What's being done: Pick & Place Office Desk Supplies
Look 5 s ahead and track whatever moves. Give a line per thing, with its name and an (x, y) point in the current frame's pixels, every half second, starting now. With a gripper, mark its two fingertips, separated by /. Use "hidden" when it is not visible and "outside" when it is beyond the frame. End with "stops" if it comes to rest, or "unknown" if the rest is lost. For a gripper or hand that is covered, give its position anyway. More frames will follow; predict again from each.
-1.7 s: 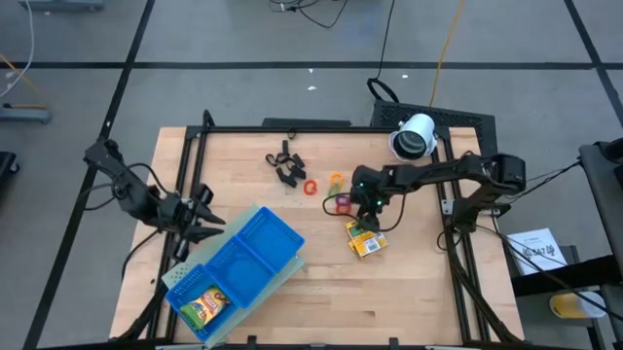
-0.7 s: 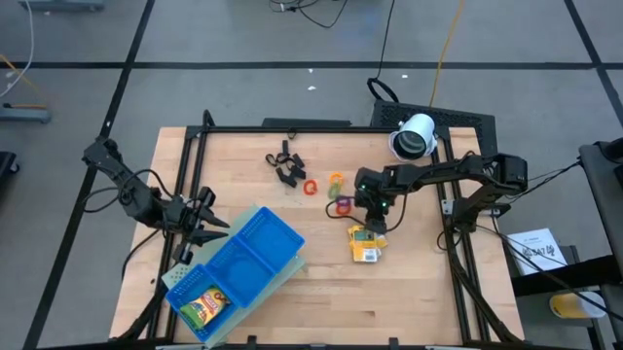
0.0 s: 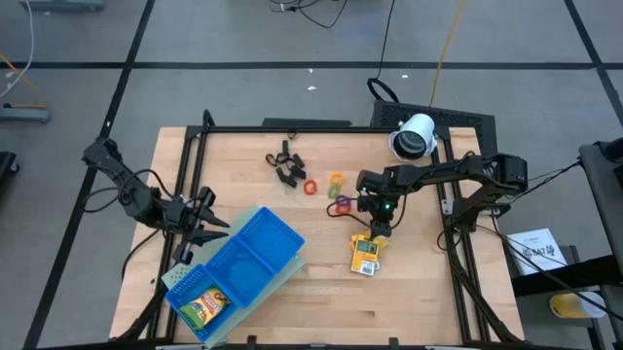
yellow crayon box: (368, 244) (367, 245) (367, 245) (367, 245) (363, 232) (346, 232) (342, 233) (339, 230) (333, 222) (326, 214) (322, 210)
robot's left gripper: (231, 228)/(228, 236) (231, 228)/(228, 236) (231, 228)/(228, 236) (231, 228)/(228, 235) (231, 228)/(228, 235) (232, 216)/(230, 224) (249, 198)/(250, 214) (254, 202)/(256, 220) (254, 202)/(256, 220) (253, 195)/(255, 213) (292, 183)/(298, 202)
robot's right gripper: (371, 238)/(371, 234) (366, 242)/(365, 238) (364, 238)/(364, 237) (364, 238)/(364, 238) (351, 222)/(351, 222) (345, 207)/(345, 207) (339, 222)/(338, 215) (334, 224)/(337, 216) (335, 226)/(336, 223) (328, 206)/(328, 206) (328, 191)/(328, 191)

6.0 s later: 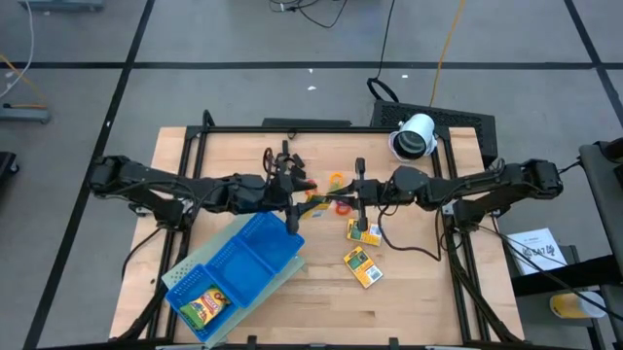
yellow crayon box: (314, 205) (312, 203) (275, 229) (225, 276) (202, 294) (194, 296) (190, 300) (195, 306) stops
robot's left gripper: (318, 187)/(322, 202) (321, 193)/(322, 195) (279, 203)/(279, 205) (215, 290)/(214, 291) (198, 293)/(198, 295) (185, 302)/(184, 305) (185, 304)/(185, 309) (190, 309)/(189, 317) (218, 316)/(216, 325) (260, 299)/(254, 316) (267, 232)/(261, 255)
robot's right gripper: (327, 195)/(327, 195) (327, 196)/(327, 196) (335, 197)/(335, 192) (336, 198)/(336, 194) (336, 198)/(336, 194) (336, 198)/(336, 194) (336, 199)/(336, 195) (336, 199)/(336, 195) (336, 198)/(336, 194) (338, 211)/(337, 205) (348, 218)/(346, 209)

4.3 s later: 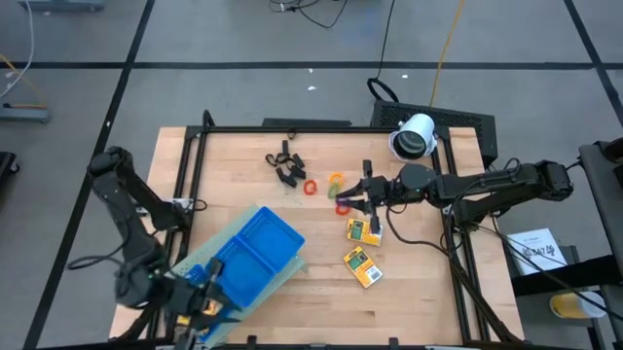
robot's left gripper: (245, 312)/(242, 322) (273, 270)/(262, 295) (260, 205)/(259, 224) (246, 183)/(247, 197) (247, 191)/(247, 202) (256, 198)/(257, 209) (253, 194)/(253, 206) stops
robot's right gripper: (337, 203)/(336, 198) (341, 218)/(338, 209) (360, 220)/(358, 212) (367, 231)/(366, 224) (357, 250)/(356, 243) (361, 259)/(361, 251) (364, 257)/(365, 250) (369, 257)/(371, 250) (360, 254)/(363, 248) (355, 252)/(357, 246) (356, 251)/(356, 250)

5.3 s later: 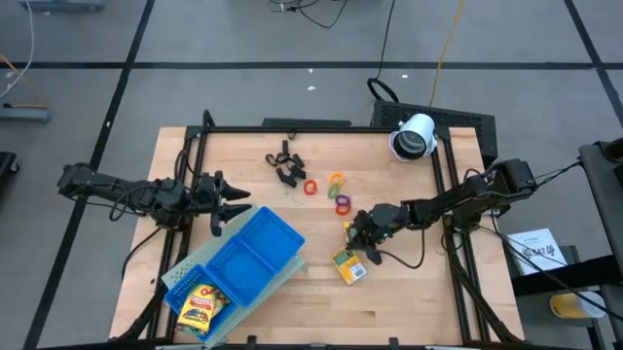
yellow crayon box: (349, 265) (338, 240) (328, 215) (313, 202) (311, 206) (311, 204) (309, 200) (307, 196) (306, 193) stops
robot's left gripper: (252, 195)/(252, 206) (254, 193)/(253, 204) (266, 188)/(267, 203) (286, 186)/(289, 208) (305, 192)/(309, 216) (298, 197)/(300, 222) (300, 194)/(302, 219) (298, 185)/(303, 209) (302, 187)/(306, 210) (299, 178)/(305, 197) (298, 192)/(299, 195)
robot's right gripper: (345, 248)/(345, 248) (340, 227)/(340, 227) (343, 202)/(343, 202) (328, 194)/(328, 194) (321, 194)/(321, 194) (322, 188)/(322, 188) (322, 188)/(322, 188) (323, 187)/(323, 187) (320, 187)/(320, 187) stops

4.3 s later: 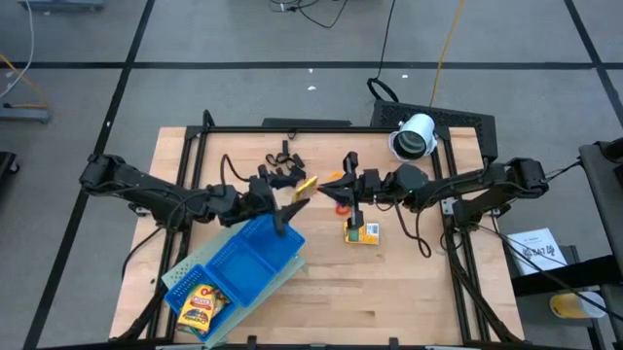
yellow crayon box: (305, 191) (303, 194) (301, 197) (277, 226) (253, 255) (238, 272) stops
robot's left gripper: (302, 178)/(310, 200) (297, 187)/(300, 196) (293, 194)/(294, 197) (239, 239)/(237, 243) (211, 282)/(211, 283) (215, 279)/(212, 283) (218, 275)/(218, 275) (220, 272)/(218, 276) (221, 272)/(218, 276) (222, 279)/(219, 282) (236, 312)/(231, 320)
robot's right gripper: (319, 188)/(319, 188) (318, 190)/(318, 190) (320, 197)/(320, 194) (327, 203)/(325, 195) (325, 204)/(323, 196) (325, 213)/(323, 205) (287, 270)/(283, 250) (249, 296)/(246, 272) (252, 290)/(248, 269) (280, 276)/(276, 255) (299, 262)/(297, 243)

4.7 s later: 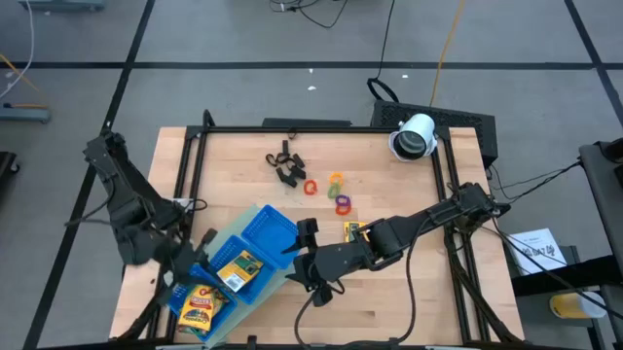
yellow crayon box: (239, 271) (240, 271) (240, 271) (240, 270) (240, 270) (239, 271) (239, 271) (239, 269) (214, 280) (198, 291) (199, 295)
robot's left gripper: (225, 287)/(222, 291) (239, 329)/(230, 342) (241, 292)/(234, 307) (236, 280)/(230, 293) (235, 280)/(229, 293) (231, 287)/(230, 290) (232, 288)/(232, 289) (235, 286)/(235, 286) (206, 285)/(205, 286) (178, 286)/(178, 287) (182, 310)/(182, 311)
robot's right gripper: (288, 273)/(284, 253) (302, 255)/(300, 237) (317, 246)/(317, 227) stops

